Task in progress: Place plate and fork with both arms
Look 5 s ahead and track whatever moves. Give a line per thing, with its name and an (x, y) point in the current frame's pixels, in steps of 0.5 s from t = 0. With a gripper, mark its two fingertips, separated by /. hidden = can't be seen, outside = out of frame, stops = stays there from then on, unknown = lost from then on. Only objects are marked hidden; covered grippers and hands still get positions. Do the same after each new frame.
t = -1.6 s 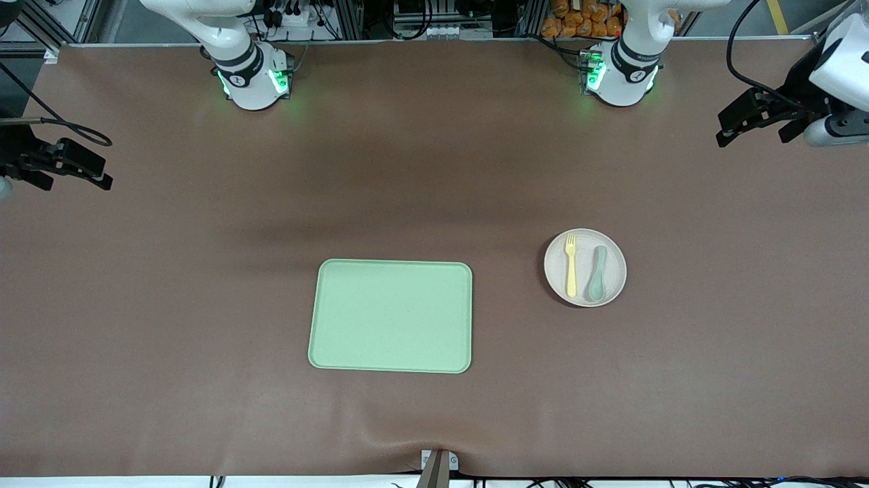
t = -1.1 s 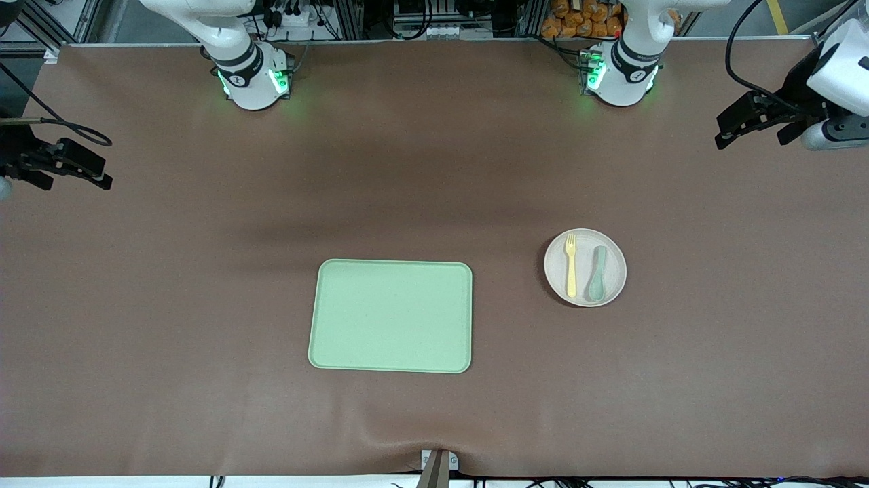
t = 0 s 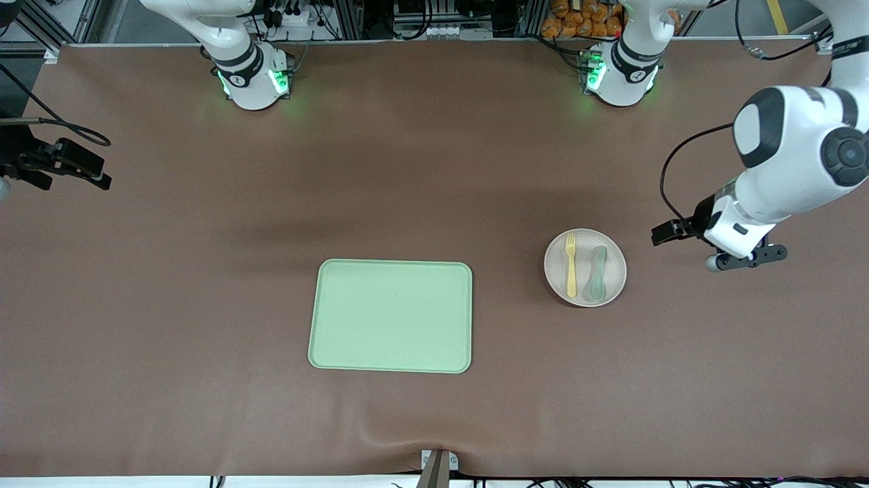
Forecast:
beige round plate: (585, 267) (585, 267) (585, 267) (585, 267) (585, 267) (584, 270) (570, 279) (533, 287) (479, 292) (425, 297) (412, 307)
yellow fork: (570, 266) (570, 266) (570, 266) (570, 266) (570, 266) (569, 267) (558, 279) (522, 287) (470, 292) (417, 297) (404, 308)
grey-green spoon: (597, 274) (597, 274) (597, 274) (597, 274) (597, 274) (597, 277) (585, 284) (548, 290) (495, 295) (442, 300) (429, 311)
robot's left gripper: (655, 242)/(694, 235) (629, 264)/(664, 257) (616, 269)/(639, 264) (615, 268)/(632, 264) (617, 268)/(626, 265) (617, 266)/(620, 266) (609, 271)/(611, 271) (586, 287)/(588, 287) (518, 292)/(520, 292) (459, 285)/(460, 285) (448, 298)/(450, 297)

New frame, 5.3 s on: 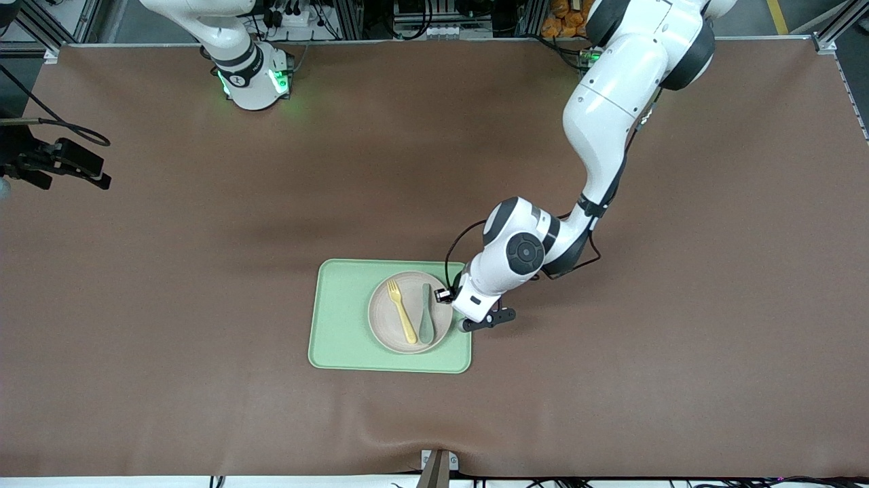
robot's left gripper: (445, 299)/(447, 299) (438, 300)/(446, 298) (425, 302)/(458, 295) (475, 278)/(515, 270) (569, 246)/(614, 237) (635, 220)/(684, 213) (668, 223)/(722, 219) (674, 223)/(729, 221) (678, 221)/(733, 218) stops
robot's right gripper: (53, 185)/(108, 184) (55, 186)/(110, 185) (94, 197)/(147, 192) (179, 235)/(230, 222) (274, 283)/(321, 267) (335, 321)/(376, 308) (364, 324)/(393, 316) (378, 314)/(402, 306) (381, 309)/(401, 303) (386, 306)/(403, 301) (393, 306)/(397, 305)

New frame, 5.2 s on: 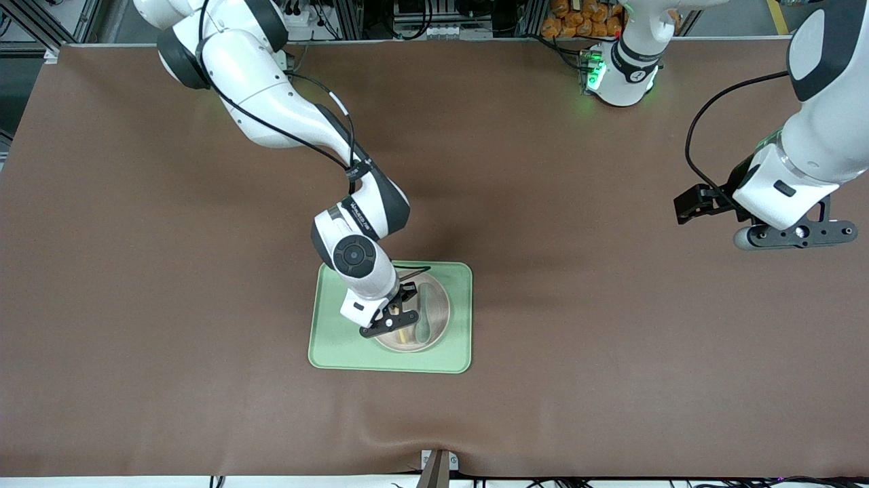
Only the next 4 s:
yellow fork: (395, 310) (368, 324) (346, 324) stops
robot's left gripper: (681, 220)/(735, 216) (677, 219)/(731, 216) (677, 219)/(731, 216) (678, 218)/(733, 215) (680, 216)/(735, 213) (682, 216)/(737, 213) (687, 204)/(743, 201) (687, 198)/(743, 195) (708, 195)/(765, 193)
robot's right gripper: (393, 305)/(396, 304) (368, 317)/(371, 317) (344, 316)/(347, 316) (340, 311)/(353, 311) (301, 317)/(336, 317) (224, 320)/(265, 321) (151, 294)/(197, 296) (96, 257)/(144, 260) (52, 201)/(104, 205)

